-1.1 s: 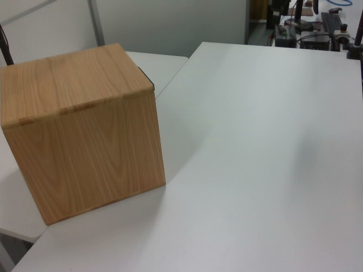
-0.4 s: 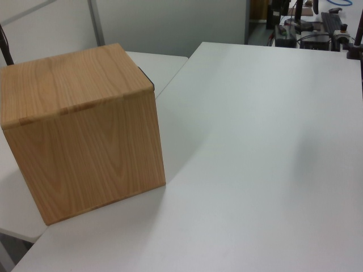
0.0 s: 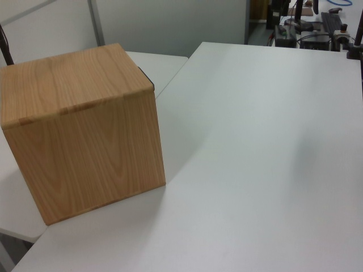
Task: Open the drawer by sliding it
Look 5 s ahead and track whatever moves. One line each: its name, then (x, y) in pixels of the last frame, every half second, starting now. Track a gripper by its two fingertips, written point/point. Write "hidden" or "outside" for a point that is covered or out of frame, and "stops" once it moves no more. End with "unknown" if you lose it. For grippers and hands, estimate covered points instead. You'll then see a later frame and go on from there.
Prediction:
wooden drawer with black handle: (95, 102) (95, 102) (95, 102) (95, 102) (95, 102) (95, 102) (95, 102) (95, 102) (99, 101) (115, 96) (115, 96)
gripper: (283, 17)/(275, 25) (282, 21)/(275, 29) (270, 31)/(262, 29) (245, 36)/(227, 26) (206, 59)/(186, 48) (171, 79)/(154, 69) (156, 80)/(141, 68) (147, 83)/(141, 79) (147, 81)/(144, 78) (178, 60)/(177, 60) (200, 55)/(199, 54)

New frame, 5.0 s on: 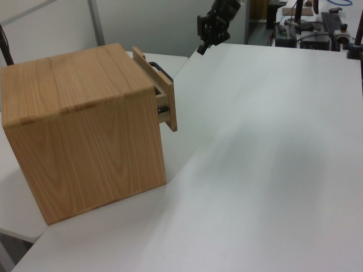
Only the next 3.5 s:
wooden drawer with black handle: (115, 96) (115, 96) (115, 96) (114, 96) (122, 94) (145, 88) (166, 83) (172, 83)
gripper: (200, 55)/(199, 54) (192, 67)/(181, 60) (169, 79)/(159, 72) (162, 79)/(158, 76) (164, 78)/(161, 75) (194, 69)/(191, 67) (210, 66)/(207, 64) (224, 59)/(218, 56)

